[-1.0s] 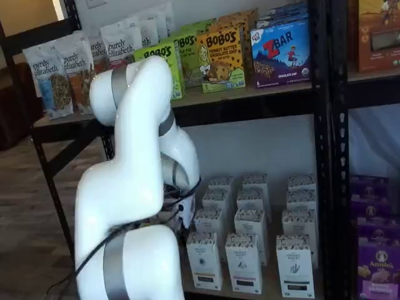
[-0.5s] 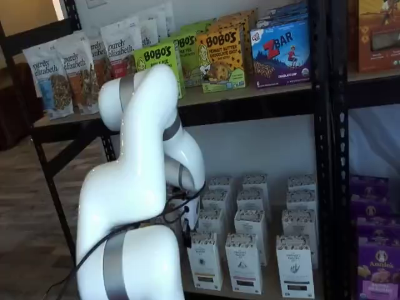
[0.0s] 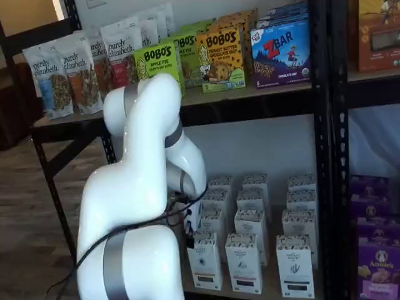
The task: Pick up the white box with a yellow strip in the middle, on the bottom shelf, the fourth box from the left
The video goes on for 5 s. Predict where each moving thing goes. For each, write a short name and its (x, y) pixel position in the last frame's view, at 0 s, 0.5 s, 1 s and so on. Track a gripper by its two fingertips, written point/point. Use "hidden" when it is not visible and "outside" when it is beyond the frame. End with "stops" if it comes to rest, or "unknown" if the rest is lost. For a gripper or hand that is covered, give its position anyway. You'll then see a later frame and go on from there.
gripper: (191, 241)/(197, 223) (194, 242)/(199, 223) (197, 243)/(202, 225) (199, 246)/(204, 228) (200, 249)/(205, 231) (200, 250)/(205, 232) (201, 250)/(205, 235) (201, 250)/(205, 235) (201, 248)/(204, 238) (200, 249)/(203, 238) (197, 252)/(200, 241)

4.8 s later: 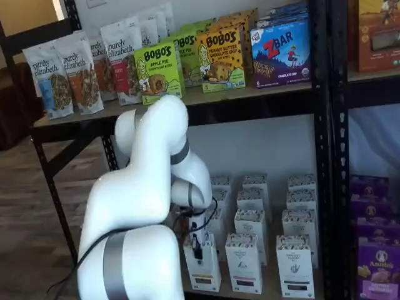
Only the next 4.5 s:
white box with yellow strip: (202, 262) (198, 266) (193, 270) (189, 273) (187, 273) (185, 269) (183, 262) (182, 256) (181, 251) (179, 245)
gripper: (198, 250)/(201, 240) (193, 254)/(197, 243) (188, 260)/(192, 248) (184, 264)/(188, 251) (180, 262)/(184, 250) (179, 256)/(183, 243) (176, 249)/(180, 236) (174, 243)/(179, 230) (173, 238)/(178, 225) (171, 232)/(176, 219)

